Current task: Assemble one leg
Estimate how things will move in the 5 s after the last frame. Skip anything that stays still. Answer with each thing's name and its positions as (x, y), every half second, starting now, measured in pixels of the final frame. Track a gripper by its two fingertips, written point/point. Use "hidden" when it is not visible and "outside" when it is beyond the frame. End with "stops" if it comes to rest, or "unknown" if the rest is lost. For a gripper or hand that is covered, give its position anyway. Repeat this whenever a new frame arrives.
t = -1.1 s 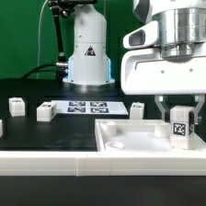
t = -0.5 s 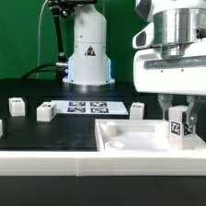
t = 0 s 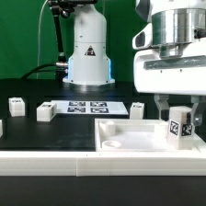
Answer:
gripper: (169, 120)/(191, 123) (152, 121)/(192, 123) (150, 120)/(191, 121) (160, 120)/(199, 120) (164, 118)/(200, 117) (166, 114)/(196, 112) (173, 114)/(189, 113) (172, 113)/(190, 114) (180, 114)/(196, 115) (186, 114)/(197, 116) (189, 113)/(197, 116)

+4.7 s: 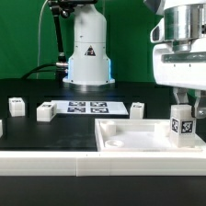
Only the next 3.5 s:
white table leg with markers: (183, 127) (183, 127) (183, 127) (183, 127) (183, 127) (181, 127) (178, 127) (171, 127)
white square tabletop: (145, 137) (144, 136) (144, 136) (144, 136) (144, 136) (143, 136) (141, 136) (137, 136)
gripper: (187, 113)/(197, 116) (184, 112)/(202, 117) (170, 115)/outside (164, 116)/(204, 117) (163, 116)/(200, 116) (167, 117)/(189, 117) (169, 117)/(187, 117) (164, 117)/(182, 119)

